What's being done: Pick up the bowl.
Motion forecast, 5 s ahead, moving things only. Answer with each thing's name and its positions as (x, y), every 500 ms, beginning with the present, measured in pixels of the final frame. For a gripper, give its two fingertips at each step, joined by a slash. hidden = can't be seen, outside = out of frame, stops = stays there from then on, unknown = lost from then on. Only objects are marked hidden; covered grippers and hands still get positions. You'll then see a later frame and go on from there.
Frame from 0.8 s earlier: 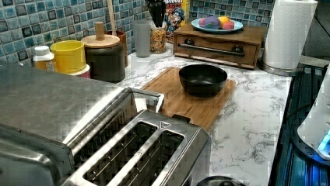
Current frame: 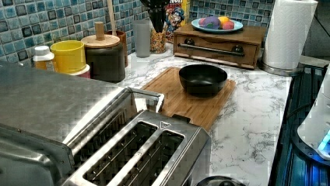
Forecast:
black bowl: (203, 80) (203, 80) (203, 80) (203, 80) (203, 80) (203, 80) (201, 79) (201, 79) (201, 79) (199, 79) (196, 78)
black robot gripper: (158, 32)/(160, 32) (177, 40)/(180, 40) (194, 44)/(201, 43) (205, 52)/(218, 50) (208, 61)/(219, 58) (213, 65)/(224, 64) (219, 71)/(230, 69) (215, 73)/(226, 73) (215, 76)/(222, 76) (216, 75)/(219, 75) (213, 73)/(216, 72)

